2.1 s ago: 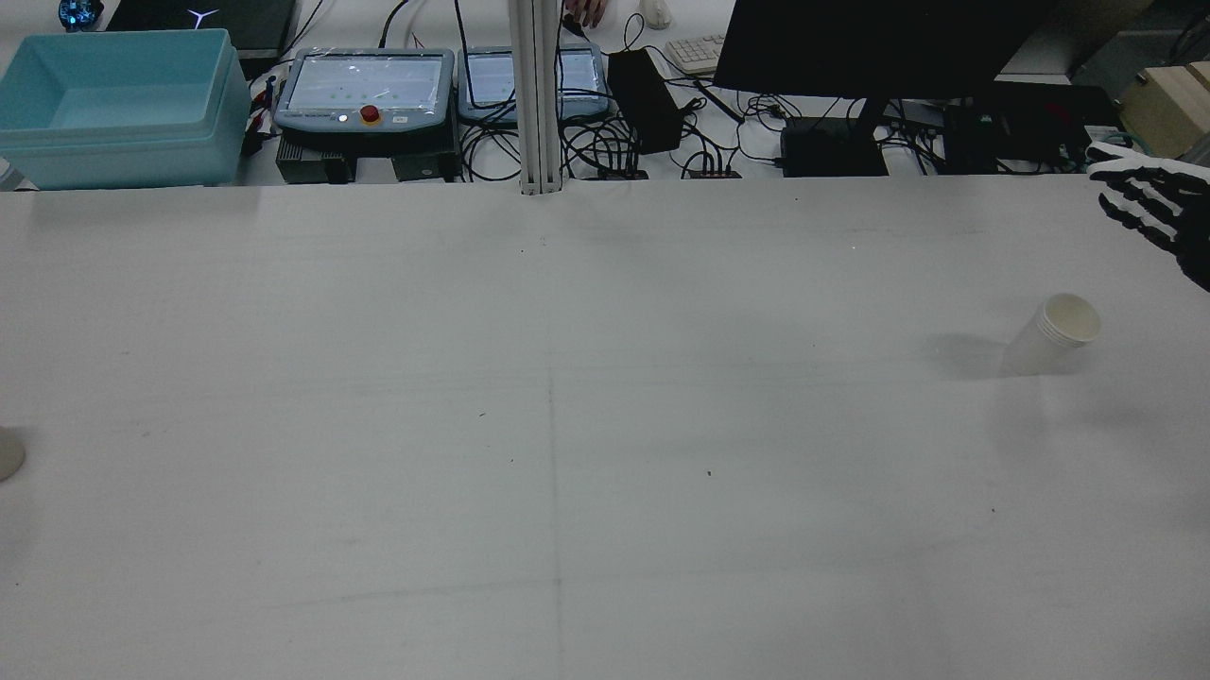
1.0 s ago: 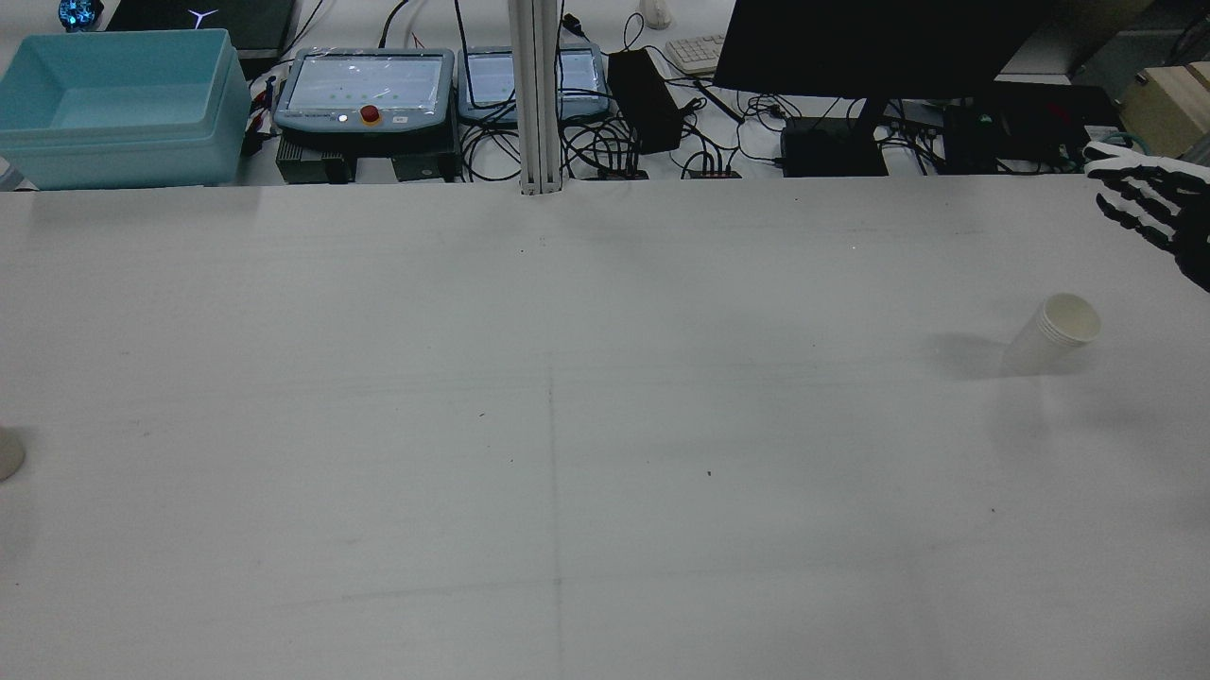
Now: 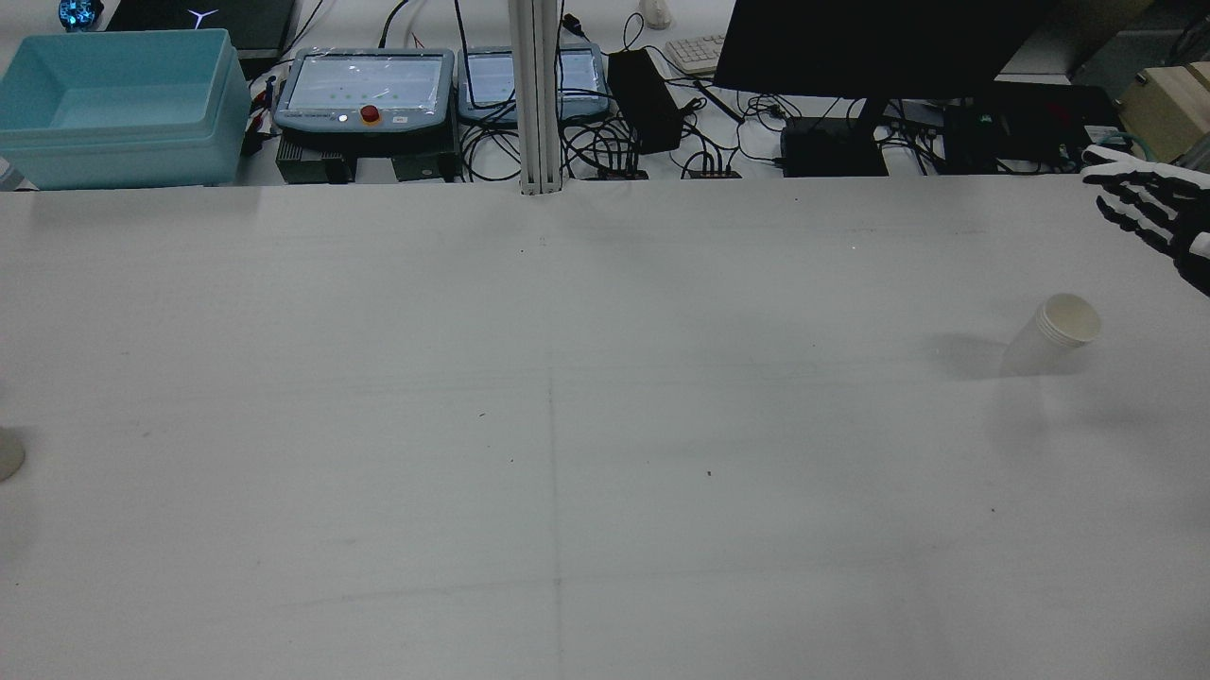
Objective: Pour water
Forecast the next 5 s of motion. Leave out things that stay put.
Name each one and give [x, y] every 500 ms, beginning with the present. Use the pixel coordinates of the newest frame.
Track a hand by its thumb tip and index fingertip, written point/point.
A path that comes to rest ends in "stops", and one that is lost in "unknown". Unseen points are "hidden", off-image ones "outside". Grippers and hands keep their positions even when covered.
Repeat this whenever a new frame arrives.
beige paper cup: [4, 451] [4, 451] [4, 451] [4, 451] [4, 451] [4, 451] [8, 450] [23, 414] [37, 380] [47, 359] [52, 354]
left robot hand: outside outside outside outside outside [0, 461]/[11, 348] [0, 469]/[30, 357] [25, 445]/[62, 332] [49, 416]/[87, 304] [61, 397]/[101, 287] [68, 392]/[108, 282]
right robot hand: [1193, 246]/[1089, 149] [1192, 248]/[1086, 152] [1191, 251]/[1084, 155] [1186, 253]/[1080, 157] [1182, 252]/[1080, 157] [1191, 254]/[1080, 157] [1193, 254]/[1082, 157] [1164, 268]/[1090, 173] [1167, 306]/[1126, 220] [1207, 358]/[1182, 287] [1160, 345]/[1141, 265]

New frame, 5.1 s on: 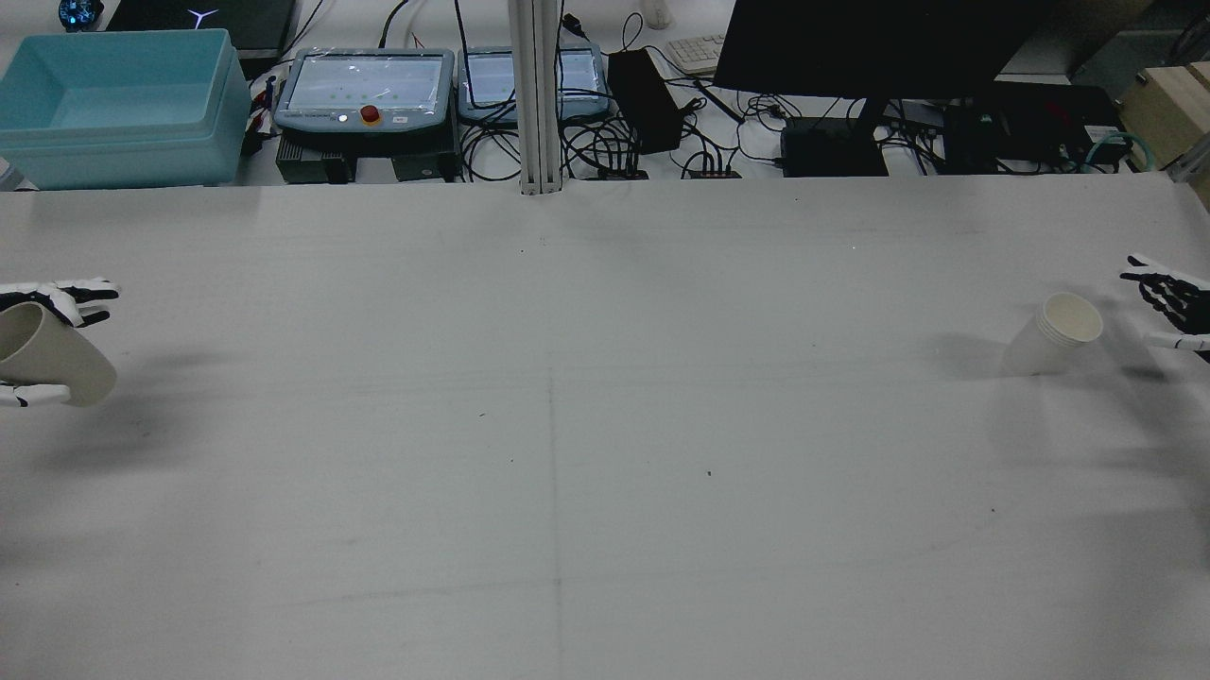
beige paper cup: [53, 353] [51, 349] [48, 349] [49, 348] [136, 367] [319, 376] [441, 351] [432, 291] [380, 229] [392, 270] [283, 277]
white paper cup: [1053, 332] [1051, 332] [1017, 324] [1010, 309] [1007, 232] [941, 90] [792, 4] [624, 25] [585, 96] [554, 132] [693, 152]
left robot hand: [70, 391]/[110, 281] [68, 387]/[106, 278] [65, 386]/[103, 278] [66, 385]/[104, 277] [156, 407]/[183, 317] [342, 419]/[359, 348] [464, 394]/[482, 326] [457, 334]/[477, 265] [405, 275]/[430, 203] [411, 322]/[448, 254] [305, 326]/[337, 256]
right robot hand: [1146, 340]/[1129, 257] [1092, 348]/[1076, 264] [1021, 348]/[1001, 283] [993, 340]/[978, 279] [979, 259]/[971, 201] [923, 99]/[908, 71] [787, 13]/[759, 0] [618, 66]/[582, 12] [589, 162]/[548, 58] [566, 197]/[518, 101] [673, 186]/[652, 105]

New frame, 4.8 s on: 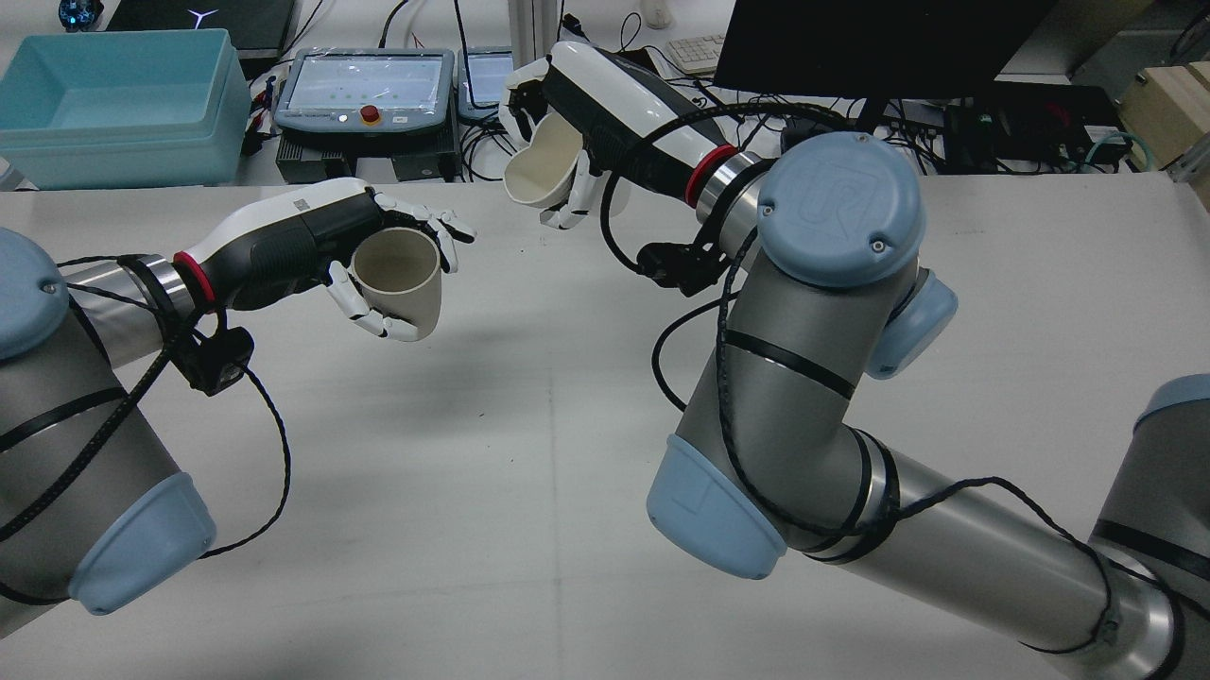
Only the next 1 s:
beige paper cup: [397, 281] [141, 272] hidden
white paper cup: [546, 159] [876, 144] [1069, 116]
left robot hand: [416, 332]/[454, 266] [166, 318]/[193, 244] outside
right robot hand: [546, 219]/[510, 125] [830, 145]/[828, 81] [1016, 107]/[1018, 43]

